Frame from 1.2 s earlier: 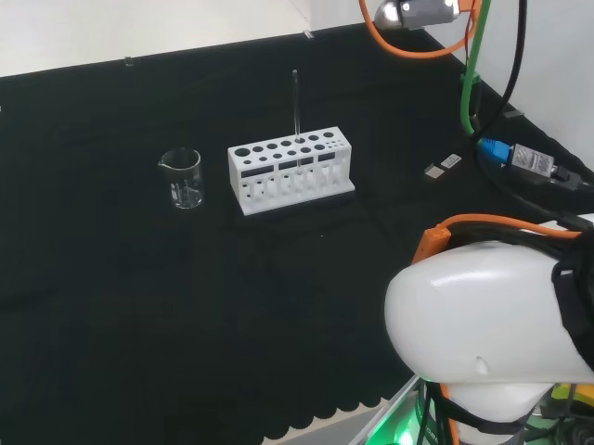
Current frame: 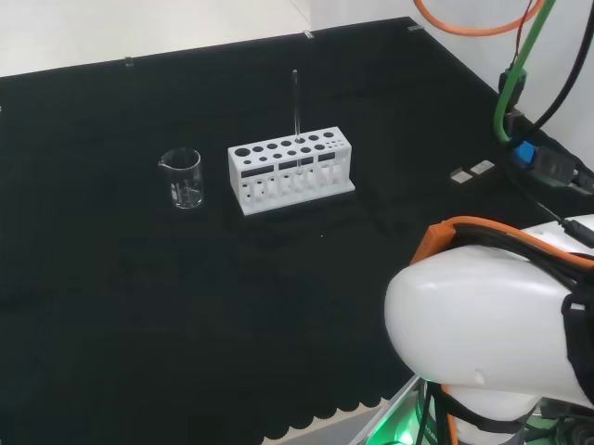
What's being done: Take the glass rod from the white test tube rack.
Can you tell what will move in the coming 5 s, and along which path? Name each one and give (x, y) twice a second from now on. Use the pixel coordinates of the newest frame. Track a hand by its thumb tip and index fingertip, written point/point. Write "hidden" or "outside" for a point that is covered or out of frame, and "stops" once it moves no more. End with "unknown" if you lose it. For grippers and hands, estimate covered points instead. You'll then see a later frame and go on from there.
robot hand: outside outside outside outside (277, 20)/(280, 0) (275, 33)/(278, 8) (272, 55)/(273, 22) (278, 59)/(277, 29) (280, 65)/(280, 37) (284, 76)/(283, 52) (287, 84)/(287, 63)

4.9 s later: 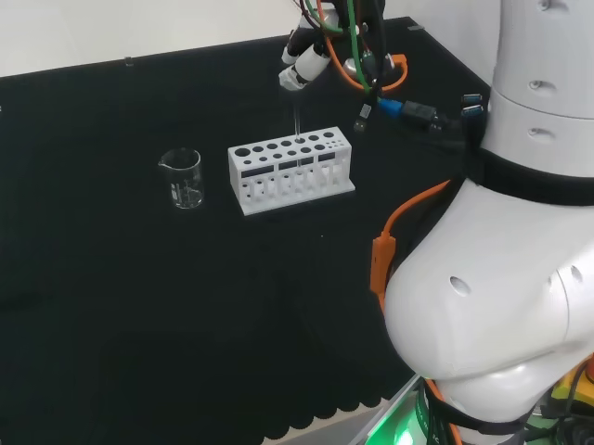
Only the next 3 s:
clear glass rod: (297, 128) (297, 128) (297, 128) (296, 127) (296, 125) (298, 105) (296, 85)
robot hand: (287, 82)/(287, 60) (288, 95)/(289, 76) (291, 97)/(289, 86) (291, 89)/(288, 78) (292, 89)/(288, 77) (296, 79)/(291, 65) (294, 63)/(291, 47)

